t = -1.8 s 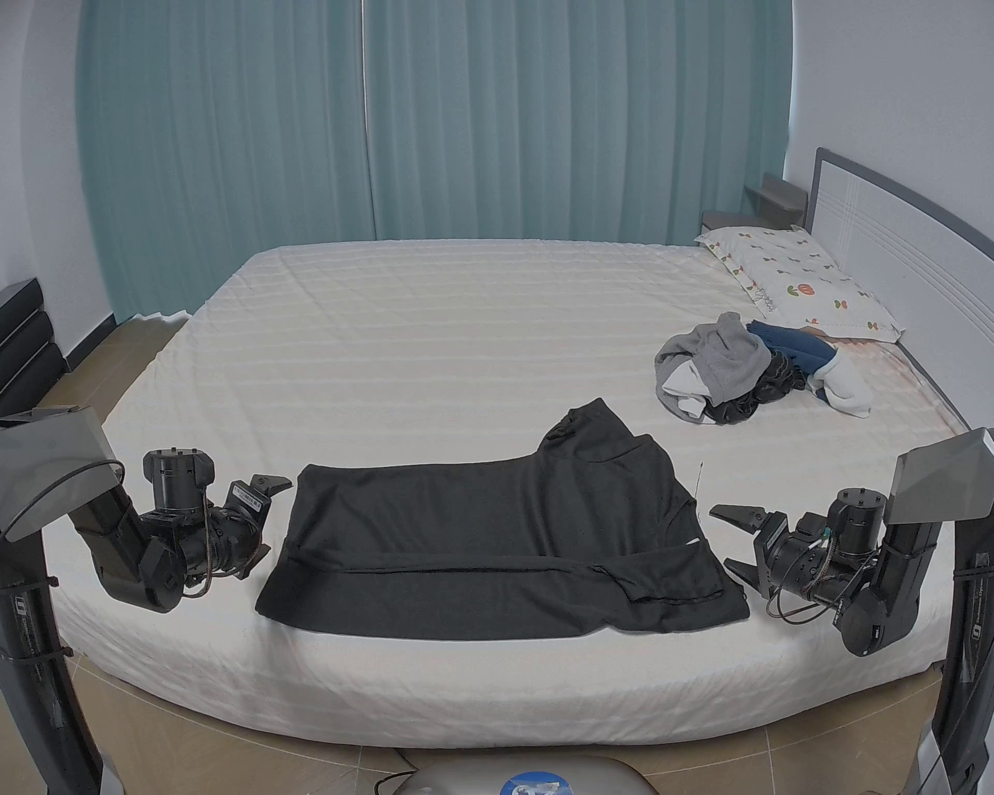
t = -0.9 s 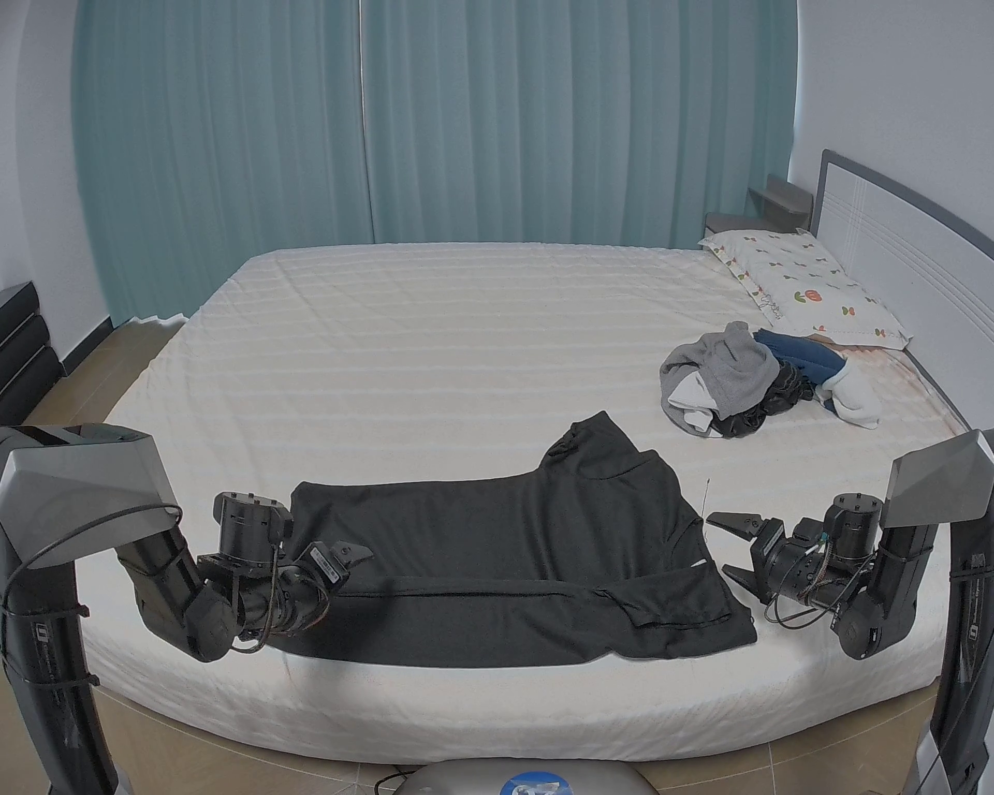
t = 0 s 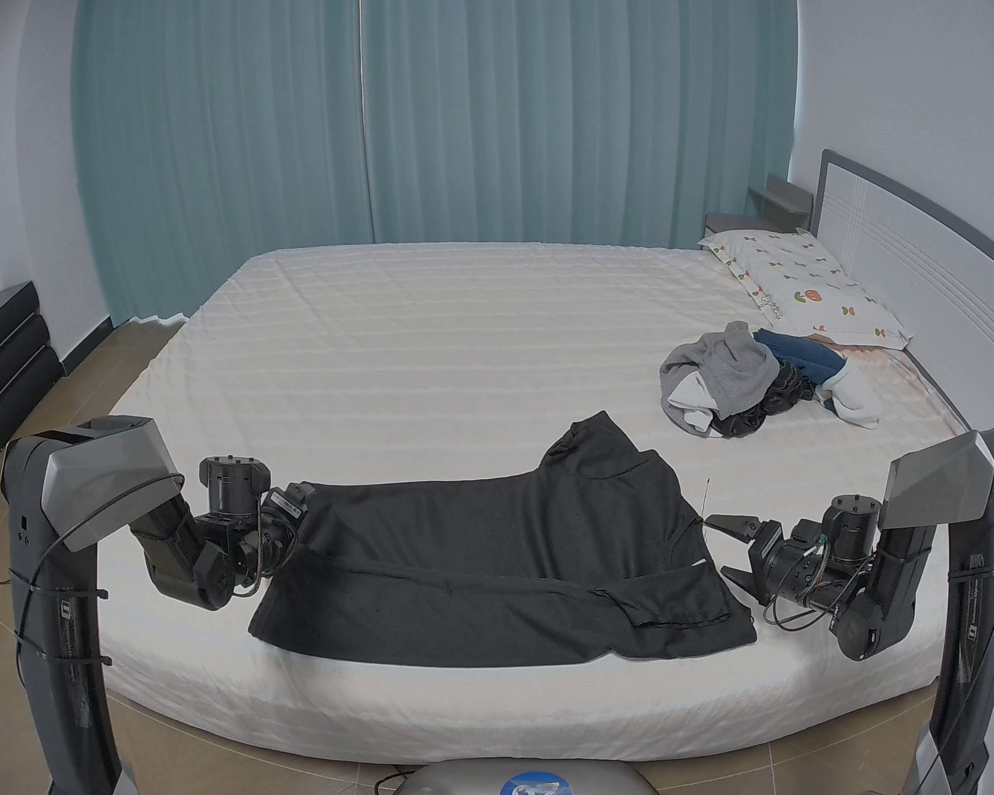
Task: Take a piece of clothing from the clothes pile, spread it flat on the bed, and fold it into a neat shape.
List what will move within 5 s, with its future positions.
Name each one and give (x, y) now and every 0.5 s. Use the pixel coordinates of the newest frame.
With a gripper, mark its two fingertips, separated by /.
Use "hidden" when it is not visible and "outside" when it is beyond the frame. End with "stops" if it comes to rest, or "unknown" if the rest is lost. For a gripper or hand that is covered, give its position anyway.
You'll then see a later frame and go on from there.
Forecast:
black T-shirt: (514, 564) (514, 564) (514, 558) (513, 548) stops
robot's left gripper: (281, 544)/(311, 490) (259, 544)/(283, 488) (257, 550)/(282, 495) stops
robot's right gripper: (711, 514)/(725, 562) (704, 512)/(721, 561) (659, 555)/(700, 602) (647, 557)/(690, 603) (646, 552)/(686, 598) (644, 558)/(684, 603) (646, 561)/(683, 602) (666, 579)/(668, 581) (672, 576)/(674, 578) (660, 591)/(681, 605) (678, 540)/(724, 580)

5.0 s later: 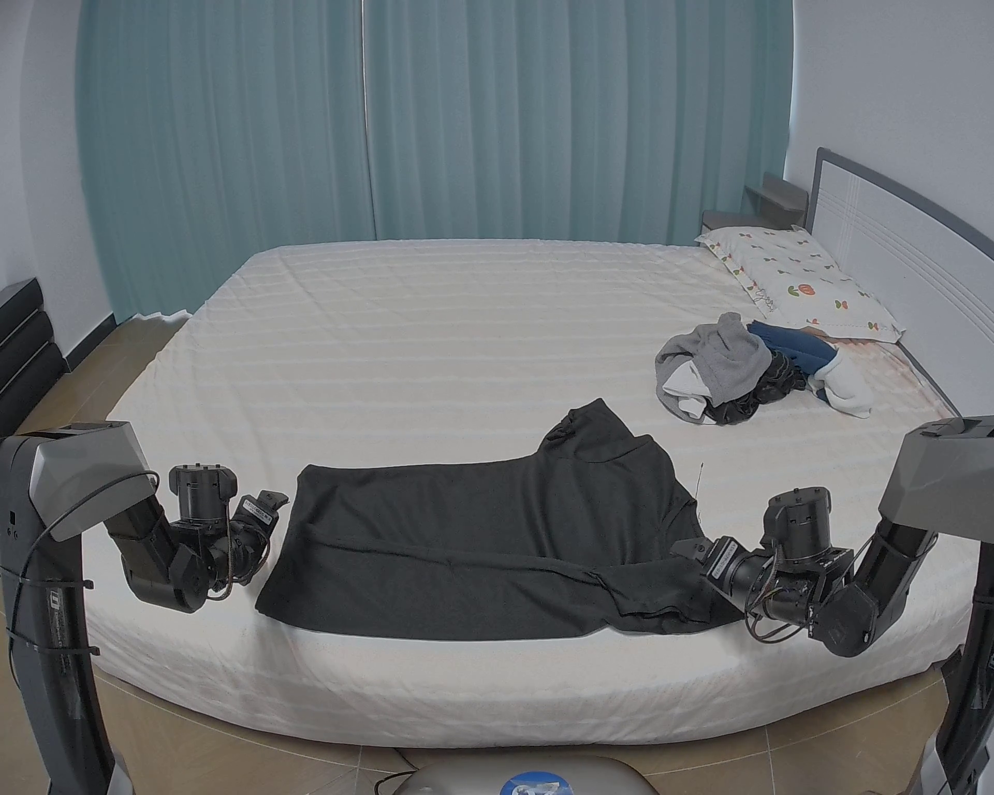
robot's left gripper: (259, 554)/(284, 499) (259, 553)/(284, 499) (259, 553)/(285, 499) (259, 554)/(285, 499) (265, 568)/(298, 519) (269, 559)/(313, 525) (276, 563)/(323, 538) (272, 570)/(318, 544) (288, 572)/(296, 568) (269, 582)/(272, 580) (266, 596)/(269, 595)
robot's right gripper: (678, 540)/(724, 580) (683, 530)/(721, 571) (702, 550)/(704, 553) (709, 543)/(711, 545) (701, 512)/(732, 554) (709, 512)/(739, 554) (707, 517)/(736, 559) stops

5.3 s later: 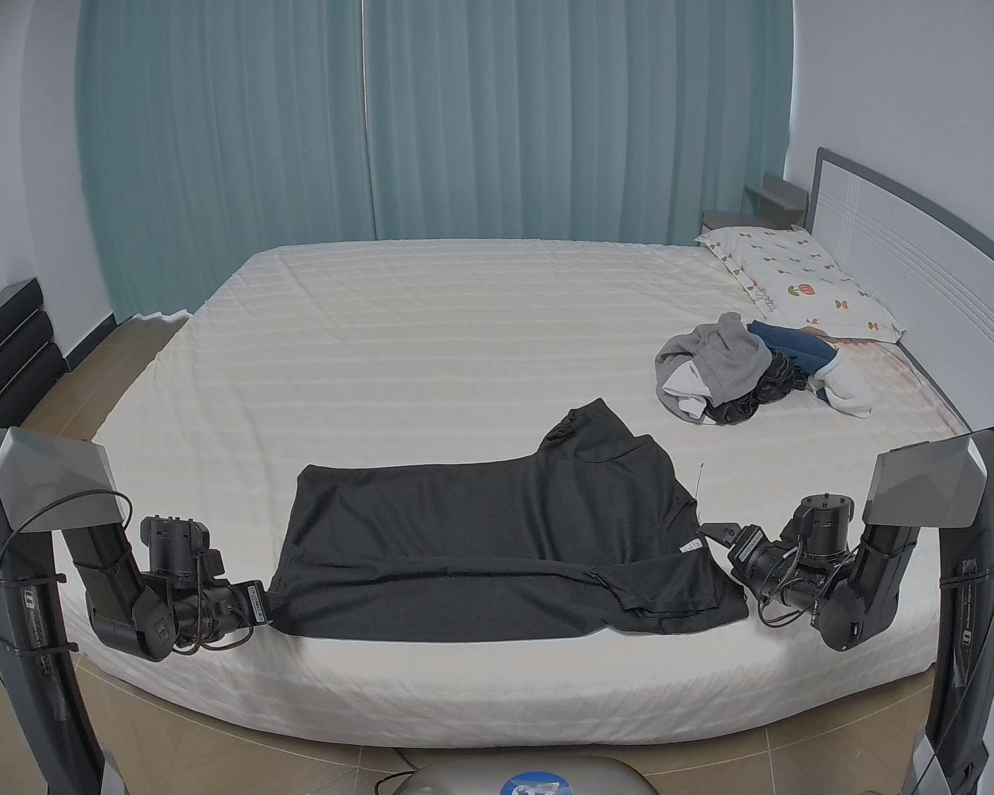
robot's left gripper: (251, 602)/(281, 596) (247, 569)/(294, 538) (282, 545)/(327, 505) (286, 557)/(331, 521) (293, 557)/(296, 556) (272, 541)/(275, 539) stops
robot's right gripper: (705, 522)/(735, 564) (704, 523)/(734, 564) (702, 526)/(732, 567) (701, 527)/(732, 568) (702, 525)/(732, 566) (708, 512)/(737, 554) (693, 513)/(725, 549) (674, 512)/(712, 535) (661, 520)/(699, 539) (684, 540)/(686, 541) (708, 528)/(710, 529)

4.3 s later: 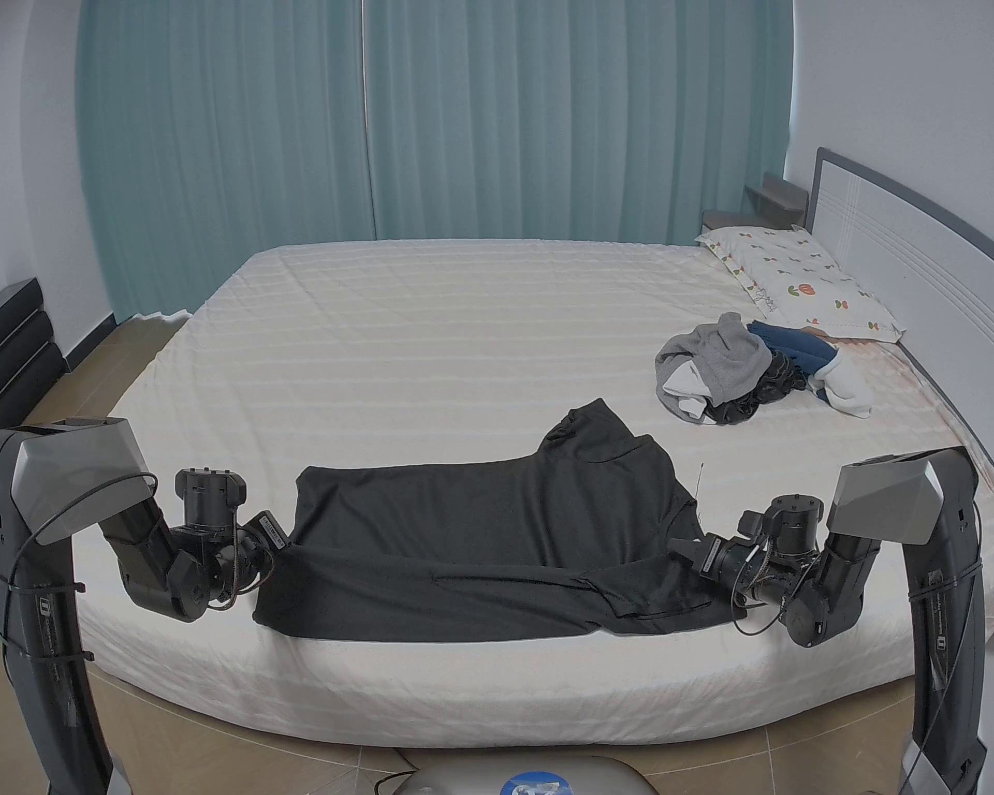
robot's left gripper: (269, 539)/(271, 537) (268, 539)/(271, 537) (258, 543)/(261, 541) (241, 557)/(244, 555) (233, 584)/(236, 582) (234, 597)/(237, 595) (255, 567)/(258, 566) (273, 562)/(276, 561) (283, 564)/(286, 563) (252, 568)/(301, 537) (237, 555)/(280, 513)
robot's right gripper: (675, 536)/(688, 542) (696, 527)/(698, 528) (730, 529)/(731, 531) (760, 549)/(761, 551) (782, 578)/(783, 579) (781, 600)/(783, 601) (753, 547)/(755, 549) (726, 541)/(728, 542) (708, 547)/(711, 548) (704, 504)/(731, 547) (723, 488)/(737, 540)

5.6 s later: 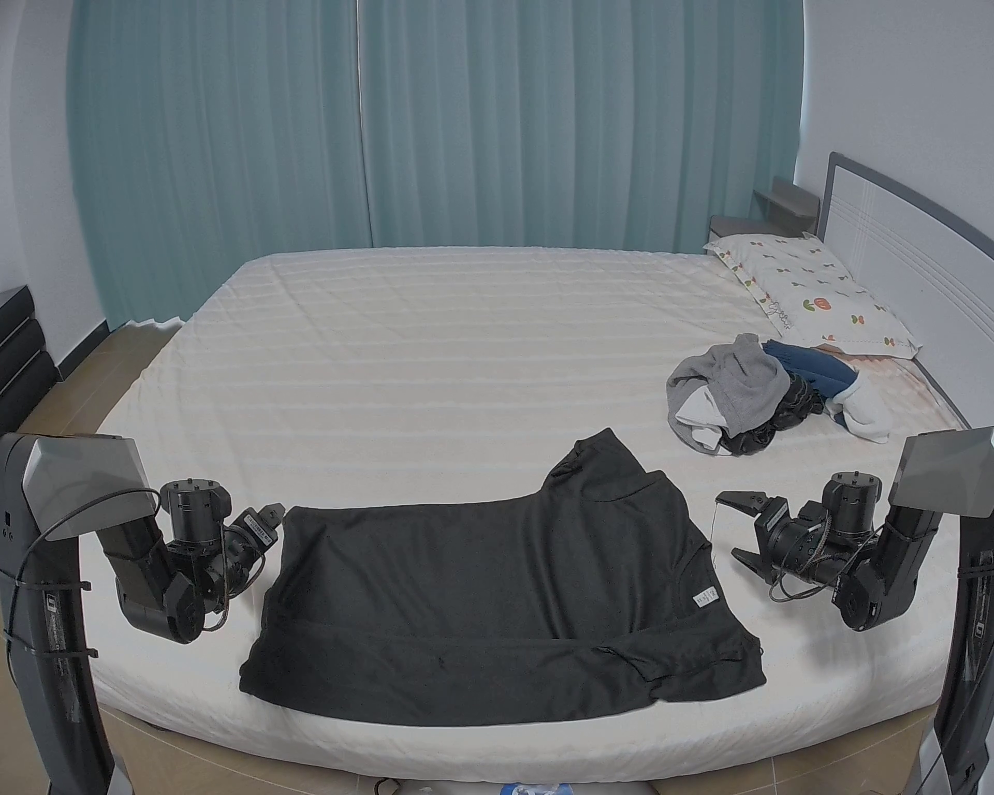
robot's left gripper: (238, 549)/(280, 508) (247, 534)/(287, 490) (274, 528)/(314, 486) (276, 534)/(315, 492) (285, 502)/(287, 500) (282, 506)/(284, 503) (273, 526)/(308, 483) (282, 530)/(306, 509) (285, 509)/(288, 507) stops
robot's right gripper: (722, 492)/(736, 544) (721, 493)/(735, 545) (720, 494)/(735, 546) (719, 497)/(734, 548) (718, 497)/(734, 548) (718, 497)/(734, 548) (718, 498)/(733, 549) (718, 498)/(733, 549) (713, 501)/(731, 549) (692, 490)/(722, 529) (654, 446)/(695, 478)

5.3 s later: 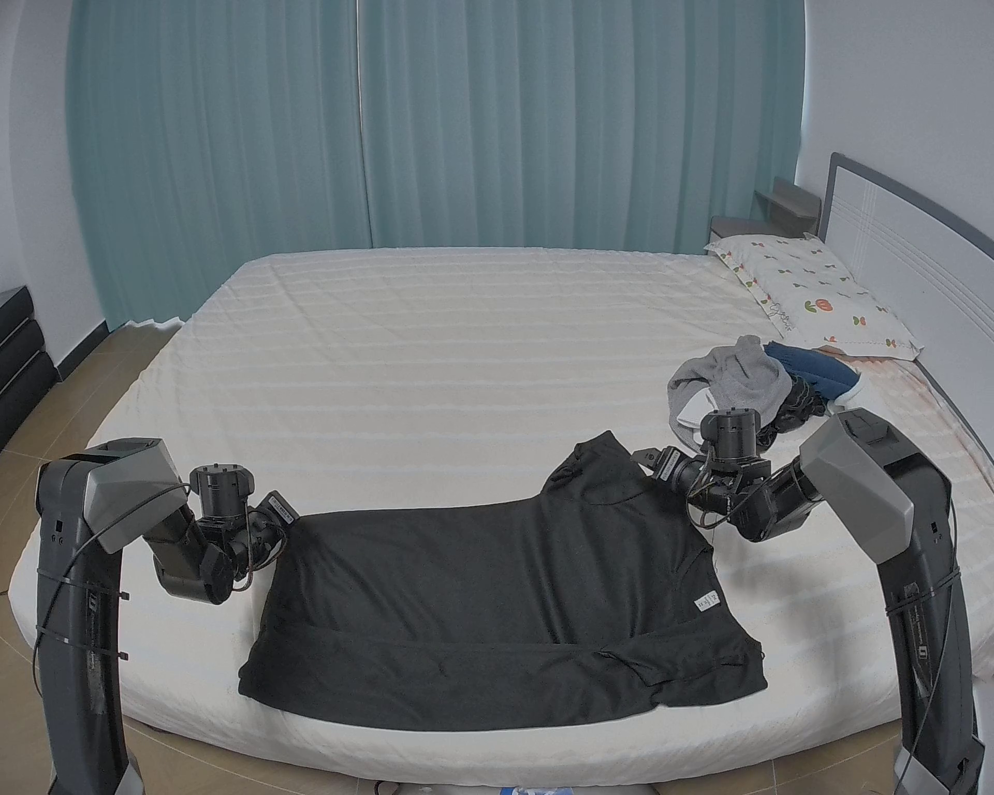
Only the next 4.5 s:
black T-shirt: (514, 604) (514, 604) (515, 602) (510, 597) (503, 592) (500, 592) (503, 604) (506, 624) (506, 631) (506, 635)
robot's left gripper: (286, 514)/(288, 512) (286, 513)/(288, 511) (286, 513)/(288, 510) (279, 497)/(281, 494) (262, 478)/(264, 475) (256, 475)/(258, 472) (261, 491)/(264, 489) (269, 543)/(273, 542) (267, 583)/(271, 583) (264, 590)/(267, 591)
robot's right gripper: (638, 450)/(682, 480) (659, 462)/(663, 465) (675, 455)/(677, 456) (689, 447)/(691, 448) (699, 446)/(701, 448) (706, 442)/(708, 444) (710, 468)/(712, 469) (714, 526)/(716, 527) (722, 571)/(724, 571) (725, 585)/(727, 585)

